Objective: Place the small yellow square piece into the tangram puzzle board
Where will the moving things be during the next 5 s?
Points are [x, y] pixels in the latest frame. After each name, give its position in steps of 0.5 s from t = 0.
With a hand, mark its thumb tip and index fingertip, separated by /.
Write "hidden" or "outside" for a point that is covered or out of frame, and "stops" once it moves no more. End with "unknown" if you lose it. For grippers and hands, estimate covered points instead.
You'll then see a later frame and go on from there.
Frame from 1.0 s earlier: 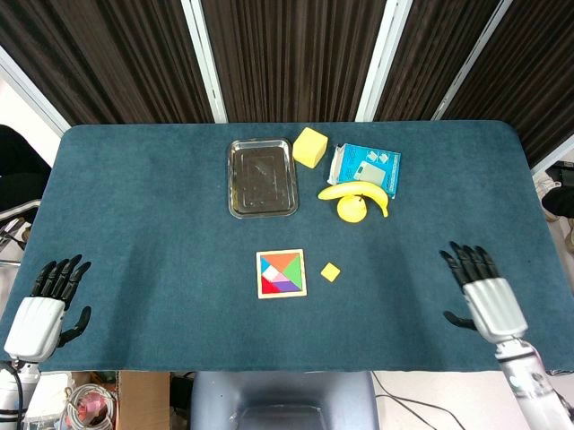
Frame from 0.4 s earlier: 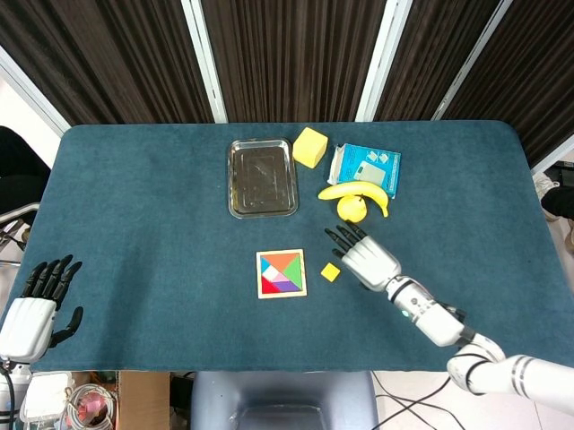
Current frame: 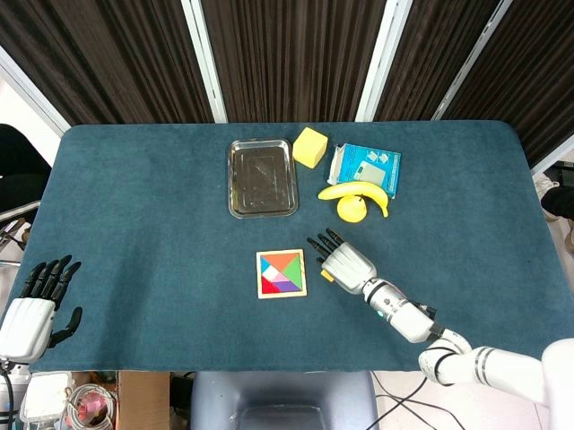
small yellow square piece: [330, 272] [330, 272] [329, 272] [317, 271] [284, 268] hidden hidden hidden hidden hidden hidden
right robot hand: [318, 260]/[308, 239] [318, 261]/[305, 238] [318, 262]/[304, 237] [305, 259]/[291, 235] [269, 257]/[255, 231] [257, 259]/[244, 235] [259, 259]/[247, 235] [257, 261]/[245, 236] [256, 263]/[245, 240] [259, 263]/[249, 241] [260, 263]/[251, 242]

